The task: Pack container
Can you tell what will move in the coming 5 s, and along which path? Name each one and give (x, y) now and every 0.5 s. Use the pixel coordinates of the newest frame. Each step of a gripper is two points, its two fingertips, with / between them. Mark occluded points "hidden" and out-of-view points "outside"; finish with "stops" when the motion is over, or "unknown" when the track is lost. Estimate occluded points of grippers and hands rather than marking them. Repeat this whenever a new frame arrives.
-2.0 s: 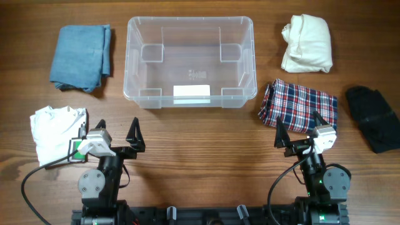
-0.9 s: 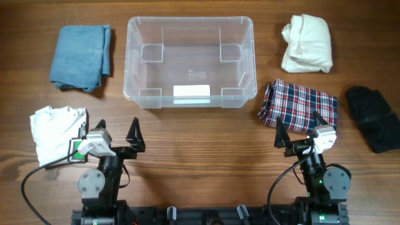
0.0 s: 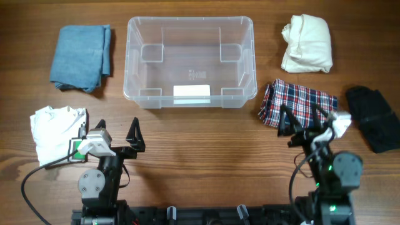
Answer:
cream folded cloth: (307, 44) (307, 44) (307, 44) (307, 44) (307, 44) (307, 42) (309, 33) (311, 24) (243, 36) (174, 51) (166, 61)
robot's right gripper: (284, 104)/(312, 103) (255, 49)/(272, 41) (290, 26)/(310, 36) (311, 19)/(341, 29) (318, 39)/(338, 53) (317, 44)/(336, 56) (319, 48)/(321, 49) (325, 35)/(328, 37) (264, 16)/(267, 19) (181, 50)/(186, 52) (177, 59)/(182, 61)

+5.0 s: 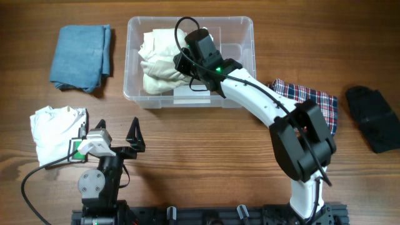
robot's right gripper: (177, 59)/(182, 61) (168, 61)/(188, 69) (176, 72)/(202, 70) (191, 63)/(218, 62) (195, 64)/(222, 63) (185, 67)/(212, 64) (192, 58)/(221, 55) (305, 52)/(334, 73) (317, 95)/(339, 117) (314, 106)/(338, 122) (311, 109)/(314, 111)

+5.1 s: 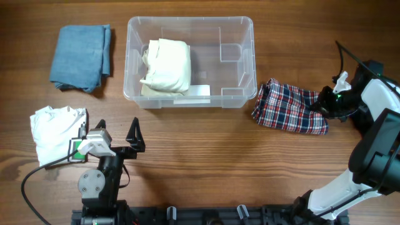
plaid folded cloth: (291, 108) (302, 82) (294, 41) (231, 43) (217, 46) (216, 43) (214, 55) (213, 62) (213, 68) stops
robot's right gripper: (312, 109)/(312, 110) (327, 73)/(328, 74) (319, 25)/(320, 26) (241, 36)/(242, 36) (233, 37)/(234, 38) (231, 42)/(232, 44) (223, 50)/(224, 52) (208, 44)/(210, 70) (208, 44)/(218, 74) (196, 47)/(228, 53) (341, 53)/(362, 83)

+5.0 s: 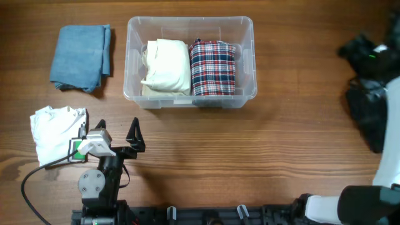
black rolled garment: (374, 119) (374, 119) (374, 119) (370, 115) (362, 101) (341, 58) (291, 49) (241, 39) (213, 37) (216, 44) (214, 45)
robot's right gripper: (341, 53)/(362, 83) (389, 112)/(399, 145) (390, 122)/outside (390, 136)/(392, 139) (380, 116)/(380, 117) (366, 56)/(367, 56) (262, 30)/(262, 30) (232, 28)/(232, 28) (231, 31)/(234, 31) (230, 31)/(236, 30) (227, 18)/(228, 18)

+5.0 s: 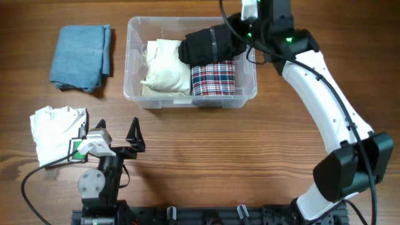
white shirt with green print: (59, 136) (59, 136) (59, 136) (59, 136) (59, 136) (59, 136) (59, 136) (59, 136) (59, 136) (60, 130) (64, 121)
robot's left gripper: (104, 121)/(134, 118) (104, 121)/(134, 118) (104, 121)/(134, 118) (104, 121)/(134, 118) (102, 122)/(131, 118) (89, 143)/(116, 126) (96, 141)/(122, 123) (70, 145)/(97, 127) (60, 155)/(84, 135) (71, 144)/(87, 135) (83, 135)/(84, 135)
robot's right gripper: (227, 18)/(228, 18) (231, 47)/(231, 47) (231, 47)/(237, 45) (281, 17)/(313, 28) (348, 31)/(374, 55) stops

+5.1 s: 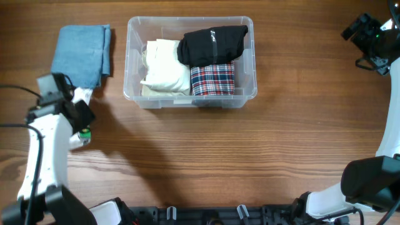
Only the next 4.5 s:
black rolled garment: (213, 46) (213, 46) (213, 46) (213, 46) (213, 46) (213, 46) (214, 49) (216, 52) stops
white shirt with green print: (65, 119) (88, 76) (209, 60) (216, 72) (216, 78) (216, 80) (215, 84) (214, 88) stops
robot's left gripper: (81, 125)/(82, 124) (100, 86)/(101, 86) (202, 69)/(203, 69) (207, 75)/(208, 76) (205, 71)/(219, 88) (199, 84)/(199, 84) (203, 86)/(203, 86) (199, 98)/(199, 98) (198, 94)/(198, 94) (205, 102)/(205, 102)

